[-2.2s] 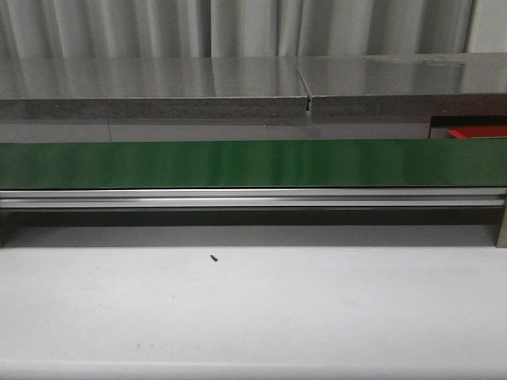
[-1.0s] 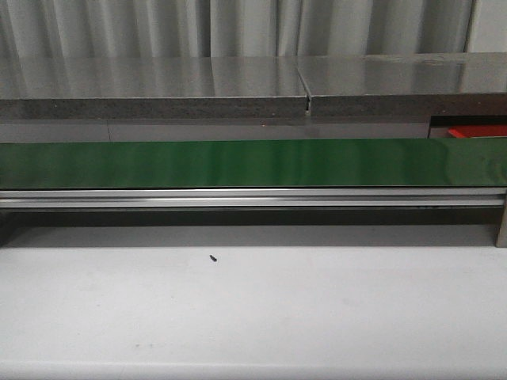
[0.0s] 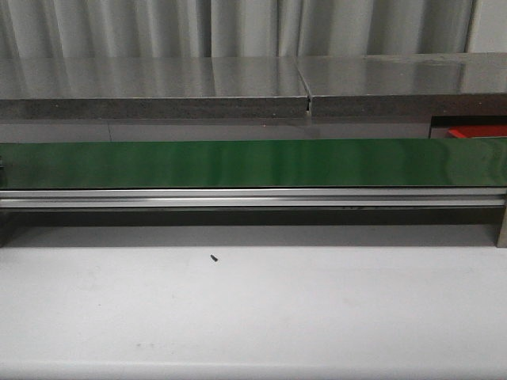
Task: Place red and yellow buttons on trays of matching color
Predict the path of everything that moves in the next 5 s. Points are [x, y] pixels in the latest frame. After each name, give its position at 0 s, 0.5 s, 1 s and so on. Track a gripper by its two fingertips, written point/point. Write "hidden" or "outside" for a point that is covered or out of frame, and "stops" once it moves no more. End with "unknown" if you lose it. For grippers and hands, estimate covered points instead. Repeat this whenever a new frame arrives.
red push button: [1, 165] [23, 155] [46, 146] [71, 138] [103, 138] [136, 138] [168, 138] [201, 138] [235, 138] [269, 137] [303, 137]

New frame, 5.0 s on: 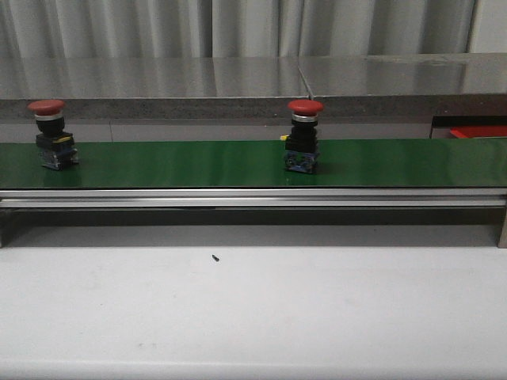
red push button: [303, 137] [336, 136] [370, 136] [405, 135] [437, 135] [459, 135] hidden hidden hidden hidden hidden
red push button: [53, 135] [84, 135] [116, 134] [148, 134] [180, 134] [212, 134] [245, 133] [278, 133] [311, 132] [343, 132] [376, 132]
robot's right gripper: outside outside outside outside [448, 99]/outside [461, 133]/[492, 132] outside outside outside outside outside

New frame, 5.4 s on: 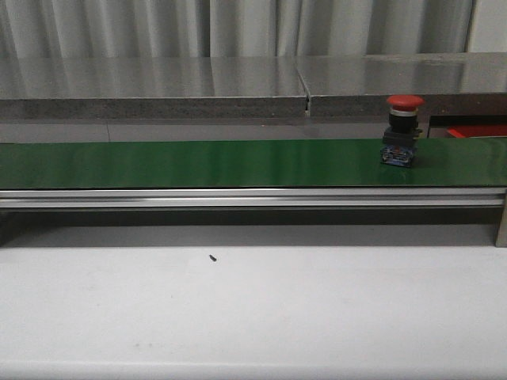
red push button: [402, 131] [438, 124] [467, 106] [491, 92] hidden hidden hidden hidden hidden hidden hidden
robot's right gripper: outside [476, 108]/outside [453, 124]/[482, 121] [501, 57]/outside outside outside outside outside outside outside outside

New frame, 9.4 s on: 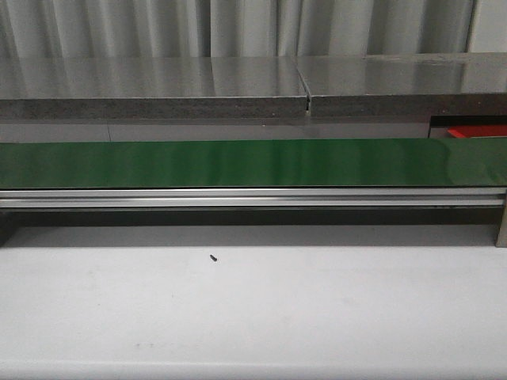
yellow push button: hidden hidden hidden hidden [22, 138] [54, 138] [86, 137] [120, 137] [154, 137] [187, 136] [220, 136]

